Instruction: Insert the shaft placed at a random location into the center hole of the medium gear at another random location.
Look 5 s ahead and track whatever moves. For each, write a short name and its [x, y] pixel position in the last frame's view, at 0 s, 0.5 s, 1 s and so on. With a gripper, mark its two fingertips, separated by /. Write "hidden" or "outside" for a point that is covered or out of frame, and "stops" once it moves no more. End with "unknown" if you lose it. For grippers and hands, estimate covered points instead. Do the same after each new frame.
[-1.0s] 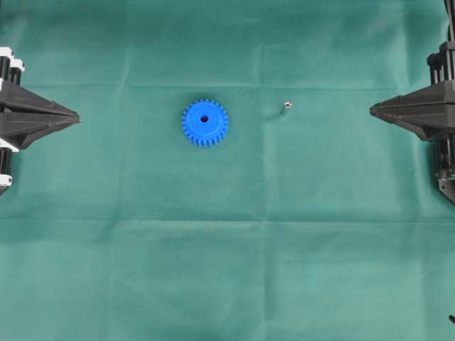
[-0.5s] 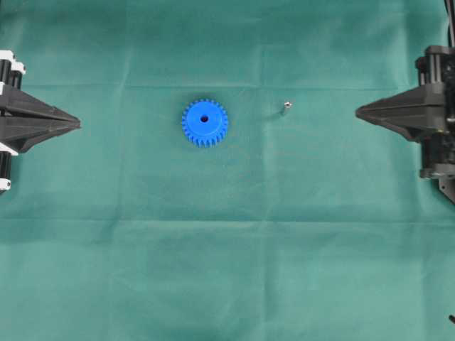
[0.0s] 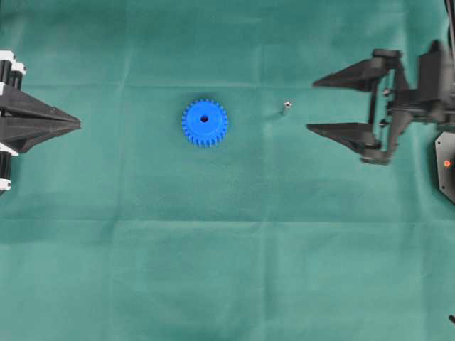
small metal shaft: [287, 109] [287, 109] [287, 109] [286, 108] [286, 105] [285, 96] [277, 97] [241, 104] [207, 108] [204, 109] [202, 113]
robot's right gripper: [304, 126]/[310, 81] [287, 121]/[297, 82] [279, 122]/[290, 86] [278, 112]/[283, 95] [280, 106]/[281, 101] [282, 93]/[283, 87] [277, 91]/[279, 85] [232, 105]/[233, 99] [197, 108]/[198, 101] [195, 108]/[196, 102] [192, 114]/[193, 108]

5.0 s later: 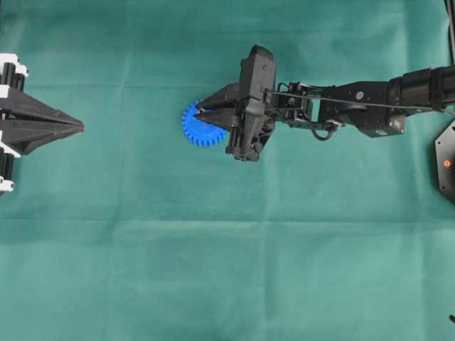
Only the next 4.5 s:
robot's right gripper: [192, 114]/[194, 108] [191, 113]/[193, 107] [189, 105]/[190, 98] [192, 110]/[193, 104] [194, 115]/[195, 109] [195, 117]/[196, 111] [194, 124]/[198, 102] [189, 125]/[197, 84] [195, 120]/[203, 77] unknown

